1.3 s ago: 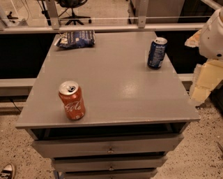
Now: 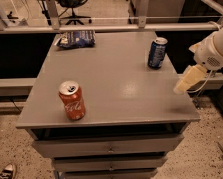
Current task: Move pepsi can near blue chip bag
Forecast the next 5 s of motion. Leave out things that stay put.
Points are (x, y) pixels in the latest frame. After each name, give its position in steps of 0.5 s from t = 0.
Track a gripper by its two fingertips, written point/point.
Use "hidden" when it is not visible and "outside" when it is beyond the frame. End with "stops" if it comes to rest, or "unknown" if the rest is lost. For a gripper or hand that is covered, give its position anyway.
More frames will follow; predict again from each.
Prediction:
blue pepsi can: (157, 53) (157, 53) (157, 53) (157, 53) (157, 53) (156, 52) (155, 50) (150, 50) (137, 49) (124, 47) (122, 44)
robot gripper: (176, 91)/(190, 49) (170, 78)/(191, 43) (161, 68)/(186, 40) (150, 63)/(174, 40) (141, 60)/(157, 44) (140, 57)/(148, 48) (140, 53)/(147, 45) (135, 53)/(143, 45) (122, 51)/(130, 44) (110, 49)/(118, 41) (108, 46)/(116, 38)

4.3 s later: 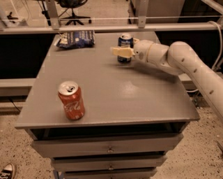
blue pepsi can: (125, 48) (123, 45) (120, 42) (114, 32) (101, 19) (97, 25) (96, 30) (96, 35) (97, 37) stops
robot gripper: (111, 50)/(119, 42) (109, 47)/(117, 39) (107, 45)/(115, 36) (100, 37)/(108, 28) (87, 24)/(95, 14) (83, 30)/(91, 20) (82, 34)/(90, 26) (83, 38)/(90, 30) (84, 39)/(91, 32) (85, 39)/(93, 32) (85, 42)/(97, 30)

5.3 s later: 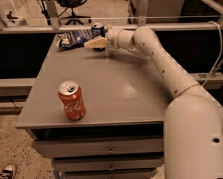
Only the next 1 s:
robot gripper: (85, 45)/(101, 27) (103, 41)/(120, 19) (121, 38)/(138, 12)

